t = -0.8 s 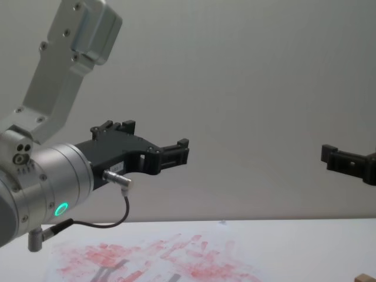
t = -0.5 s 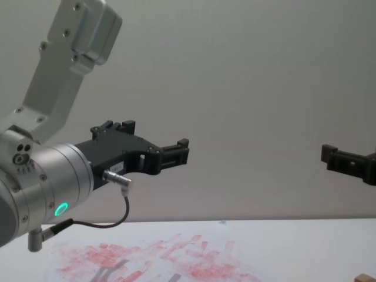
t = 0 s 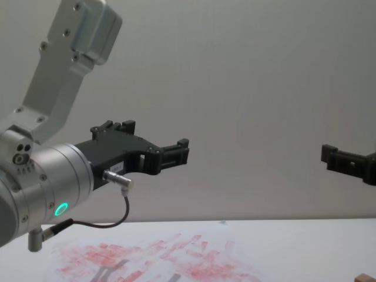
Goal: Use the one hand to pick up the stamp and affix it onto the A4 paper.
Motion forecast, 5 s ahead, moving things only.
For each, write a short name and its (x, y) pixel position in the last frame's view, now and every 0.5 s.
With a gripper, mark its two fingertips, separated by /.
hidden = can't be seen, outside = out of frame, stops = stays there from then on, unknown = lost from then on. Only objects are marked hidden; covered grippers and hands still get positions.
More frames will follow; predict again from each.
wooden stamp: (366, 279) (366, 279) (366, 279) (366, 279) (366, 279) (366, 279) (366, 279) (364, 278) (360, 275) (328, 243) (272, 217)
right gripper: (325, 152)/(375, 138) (325, 152)/(375, 138) (339, 174)/(375, 160) (352, 196)/(375, 182) (366, 245)/(375, 230) outside outside outside (350, 278)/(367, 271) (319, 243)/(337, 236) (264, 215)/(281, 208)

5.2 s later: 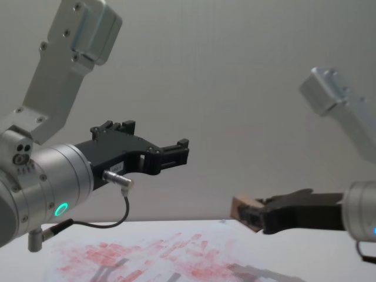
wooden stamp: (247, 213) (218, 248) (204, 256) (205, 239) (234, 198) (293, 225) (333, 247) (345, 261) (358, 276) (360, 279) (360, 279)
white A4 paper with red marks: (157, 259) (157, 259) (149, 259) stops
right gripper: (241, 211)/(257, 205) (213, 247)/(228, 240) (199, 254)/(214, 248) (200, 238)/(215, 232) (228, 197)/(244, 191) (286, 223)/(304, 217) (321, 239)/(340, 233) outside outside outside outside

